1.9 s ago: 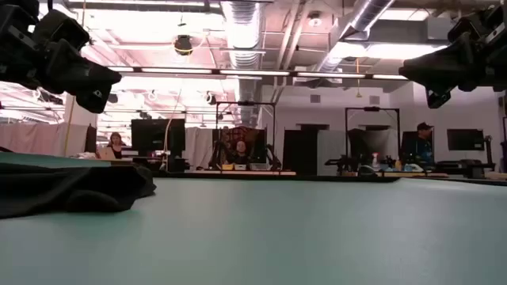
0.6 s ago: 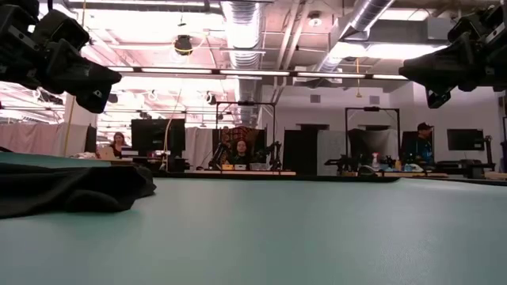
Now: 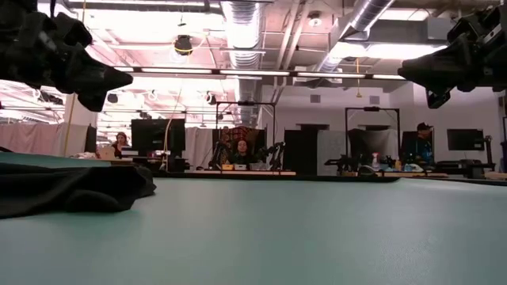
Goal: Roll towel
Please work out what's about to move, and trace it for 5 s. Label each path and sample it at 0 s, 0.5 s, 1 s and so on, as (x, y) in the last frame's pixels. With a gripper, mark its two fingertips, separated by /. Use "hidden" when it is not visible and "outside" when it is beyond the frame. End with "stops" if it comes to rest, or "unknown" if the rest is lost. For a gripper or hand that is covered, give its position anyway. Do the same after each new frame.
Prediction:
black towel: (70, 188) (70, 188) (70, 188) (70, 188) (70, 188) (70, 188) (72, 188) (85, 184) (97, 181) (116, 177) (143, 171)
robot's left gripper: (130, 80)/(130, 80) (132, 55)/(132, 55) (139, 94)/(139, 94) (124, 144)/(125, 145) (115, 173)/(118, 175) (109, 168)/(113, 172) (101, 173)/(106, 176) (97, 184)/(98, 185) (143, 154)/(143, 154) (180, 109)/(180, 109) (200, 78)/(200, 78)
robot's right gripper: (403, 66)/(398, 73) (396, 43)/(393, 50) (377, 66)/(376, 71) (374, 96)/(371, 102) (379, 106)/(374, 112) (379, 109)/(374, 115) (378, 109)/(374, 116) (378, 108)/(374, 116) (371, 86)/(367, 97) (363, 63)/(360, 78) (324, 94)/(324, 104)

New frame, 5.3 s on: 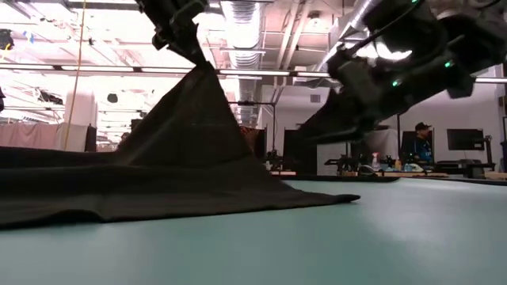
black towel: (160, 168) (162, 167) (163, 166) (173, 160) (178, 164) (184, 168) (189, 166) (194, 168) (209, 182) (234, 189) (256, 195)
robot's left gripper: (206, 64)/(206, 64) (205, 62)/(205, 62) (208, 59)/(208, 59) (222, 46)/(222, 46) (234, 63)/(234, 63) (250, 56)/(250, 56) (256, 51)/(256, 51) (250, 58)/(250, 58) (201, 102)/(200, 101) (180, 117)/(178, 116) (152, 62)/(144, 59)
robot's right gripper: (293, 133)/(298, 140) (291, 168)/(299, 176) (297, 179)/(307, 184) (292, 174)/(301, 178) (284, 106)/(292, 111) (265, 87)/(271, 89) (254, 67)/(259, 73) (259, 74)/(259, 74) (293, 107)/(294, 107) (324, 111)/(324, 111) (303, 137)/(305, 133)

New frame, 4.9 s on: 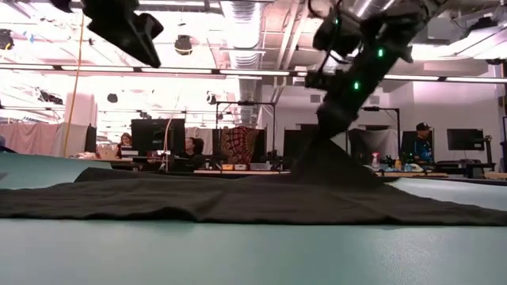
robot's left gripper: (159, 64)/(152, 62) (133, 72)/(121, 76) (99, 86)/(84, 89) (111, 106)/(98, 108) (108, 152)/(96, 156) (90, 177)/(84, 179) (86, 181)/(83, 182) (87, 182)/(84, 183) (74, 137)/(60, 138) (2, 89)/outside outside
robot's right gripper: (308, 143)/(313, 137) (338, 117)/(330, 110) (349, 121)/(329, 121) (299, 187)/(301, 182) (292, 171)/(293, 171) (296, 156)/(297, 156) (317, 160)/(318, 160) (331, 141)/(341, 134) (345, 50)/(333, 68) (423, 123)/(381, 129) (485, 171)/(408, 168)

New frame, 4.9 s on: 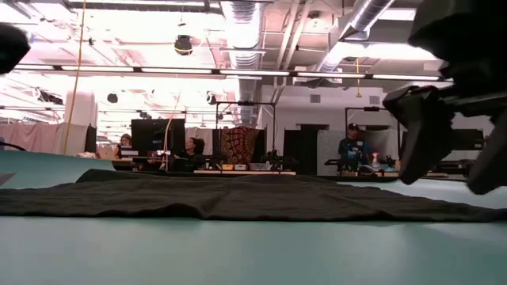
black towel: (250, 198) (250, 198) (250, 198) (248, 198) (246, 198) (242, 198) (235, 171) (239, 114) (265, 131) (323, 146) (335, 151)
robot's left gripper: outside outside outside outside outside outside (53, 80)/(53, 80) (135, 15)/(135, 15) (137, 19)/(137, 19) (184, 42)/(184, 42) (228, 99)/(229, 99)
robot's right gripper: (471, 178)/(399, 172) (502, 160)/(426, 160) outside/(445, 172) outside/(455, 222) (504, 243)/(474, 229) (475, 212)/(474, 211) (416, 112)/(416, 112) (355, 55)/(355, 55) (348, 49)/(349, 49) (331, 44)/(331, 44) (349, 50)/(349, 50)

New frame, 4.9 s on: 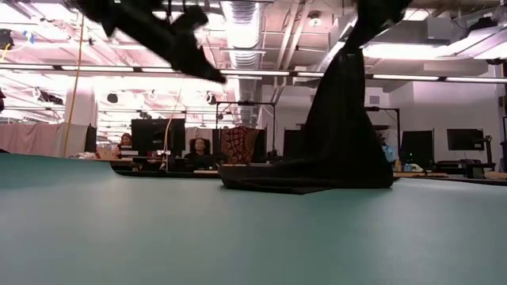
black towel: (331, 149) (349, 160) (347, 173) (347, 173) (345, 173) (336, 167) (308, 144) (286, 126) (274, 124) (268, 116) (267, 119)
robot's left gripper: (225, 82)/(225, 82) (256, 111)/(257, 113) (276, 144)/(270, 151) (281, 159)/(275, 166) (277, 165)/(274, 168) (269, 145)/(269, 145) (230, 76)/(230, 76) (202, 45)/(202, 45) (200, 48)/(200, 48) (200, 34)/(200, 34) (198, 33)/(198, 33)
robot's right gripper: (342, 52)/(342, 51) (415, 79)/(415, 79) (449, 136)/(448, 136) (447, 132)/(447, 132) (442, 133)/(441, 133) (402, 121)/(402, 121) (347, 49)/(347, 49) (344, 24)/(344, 24) (318, 46)/(318, 46) (322, 34)/(322, 34) (324, 36)/(324, 36)

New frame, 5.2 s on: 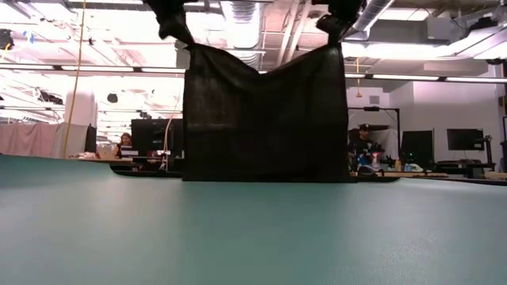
black towel: (266, 120) (272, 113) (277, 107) (277, 135) (277, 144) (282, 151) (285, 158) (282, 169) (285, 175) (280, 180) (279, 184)
robot's left gripper: (193, 42)/(193, 42) (161, 9)/(161, 9) outside (133, 27)/(133, 27) (141, 49)/(141, 49) (146, 81)/(146, 81) (149, 94)/(149, 94) (145, 125)/(145, 125) (153, 136)/(153, 136) (154, 143)/(154, 143) (156, 155)/(156, 155)
robot's right gripper: (329, 45)/(329, 45) (358, 12)/(358, 12) outside (400, 40)/(400, 40) (414, 79)/(414, 79) (425, 98)/(425, 98) (429, 120)/(429, 120) (418, 135)/(418, 135) (411, 136)/(411, 136) (414, 159)/(414, 159) (406, 158)/(408, 155)

